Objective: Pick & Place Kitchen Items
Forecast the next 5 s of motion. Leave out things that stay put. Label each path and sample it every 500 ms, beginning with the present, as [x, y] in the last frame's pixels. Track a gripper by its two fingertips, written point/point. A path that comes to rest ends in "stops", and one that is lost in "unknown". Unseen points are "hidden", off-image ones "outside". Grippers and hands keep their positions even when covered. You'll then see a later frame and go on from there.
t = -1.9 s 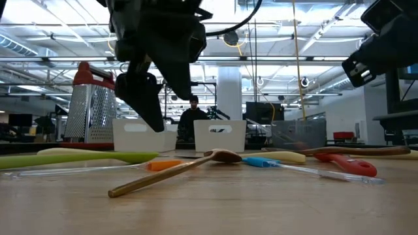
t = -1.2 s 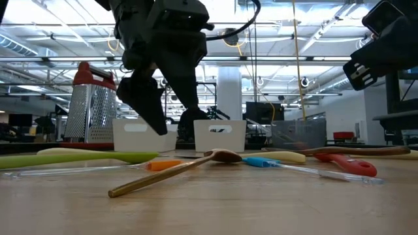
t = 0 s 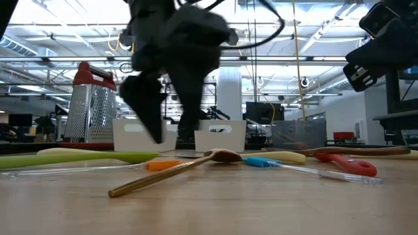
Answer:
light brown wooden spoon: [178, 170] [178, 170] [178, 170] [167, 166] [170, 167] stops
orange spatula with clear handle: [104, 168] [104, 168] [104, 168] [103, 168] [114, 167] [114, 167] [114, 167] [113, 166] stops
robot's left gripper: [157, 142]/[191, 129] [157, 155]/[185, 144] [161, 156]/[188, 147] [166, 168]/[184, 164] [169, 147]/[188, 139] [152, 152]/[164, 148] [157, 152]/[166, 151] [151, 177]/[161, 180] [159, 178]/[162, 178] [158, 179]/[159, 179] [162, 162]/[162, 162]

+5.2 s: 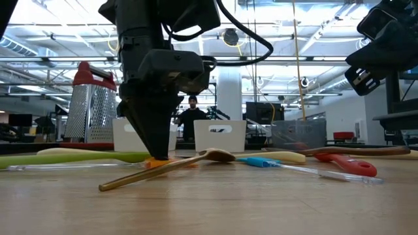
robot's left gripper: [163, 162]/[163, 162] [152, 167]/[156, 168] [156, 154]/[161, 154] [164, 137]/[170, 133] [162, 140]/[181, 128] [159, 158]/[176, 153] [148, 184]/[161, 189] [154, 184]/[162, 188] [155, 189]/[160, 192] [158, 178]/[163, 179] [174, 124]/[174, 123]

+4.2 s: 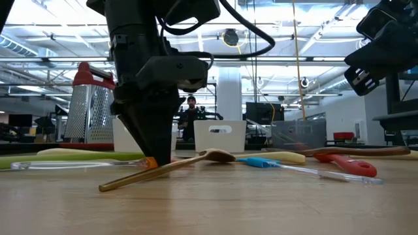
orange spatula with clear handle: [104, 164] [105, 165] [106, 166] [106, 168] [105, 169] [111, 165] [116, 162] [121, 161] [125, 163] stops
robot's left gripper: [156, 189]/[160, 191] [162, 160]/[166, 160] [173, 127]/[177, 125] [164, 153]/[182, 149] [153, 170]/[162, 173] [151, 194]/[153, 197] [158, 191]/[161, 193] [166, 173]/[167, 173] [171, 166]/[171, 166] [169, 166]/[171, 166] [146, 144]/[156, 139]

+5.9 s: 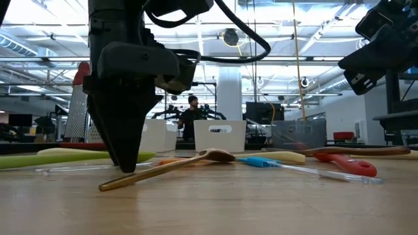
orange spatula with clear handle: [124, 166] [124, 167] [133, 170] [133, 169] [132, 168] [132, 168] [132, 168] [132, 168] [132, 166] [140, 163] [147, 160]
robot's left gripper: [123, 180]/[130, 184] [126, 200]/[126, 200] [144, 184]/[144, 185] [136, 177]/[136, 177] [173, 104]/[173, 104] [201, 83]/[204, 81] [189, 137]/[207, 130] [178, 147]/[190, 147] [167, 169]/[178, 173] [166, 163]/[174, 170] [169, 154]/[178, 159]

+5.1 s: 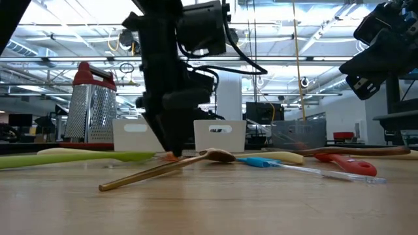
light brown wooden spoon: [170, 167] [170, 167] [170, 167] [170, 167] [170, 167] [170, 167] [170, 167] [164, 164] [160, 105] [194, 53] [215, 59]
robot's left gripper: [170, 150]/[178, 154] [175, 150]/[186, 151] [228, 135]/[241, 121] [249, 119]/[250, 115] [236, 115]/[251, 107] [202, 131]/[220, 123] [194, 165]/[217, 163] [198, 181]/[200, 181] [186, 120]/[187, 119] [206, 39]/[206, 39] [228, 62]/[228, 62]

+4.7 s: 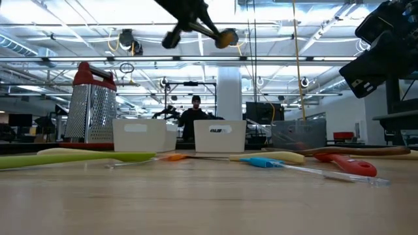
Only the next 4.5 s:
light brown wooden spoon: [210, 34] [218, 76] [214, 97] [212, 111] [213, 117] [218, 122] [220, 128] [220, 132] stops
robot's left gripper: [220, 38]/[220, 38] [226, 83]/[226, 82] [219, 101]/[219, 101] [213, 113]/[213, 113] [212, 116]/[212, 116] [218, 121]/[219, 120] [217, 121]/[222, 116] [235, 75]/[240, 65] [192, 68]/[199, 60] [128, 110]/[137, 106]
robot's right gripper: [341, 74]/[341, 74] [339, 76]/[339, 76] [330, 78]/[330, 78] stops

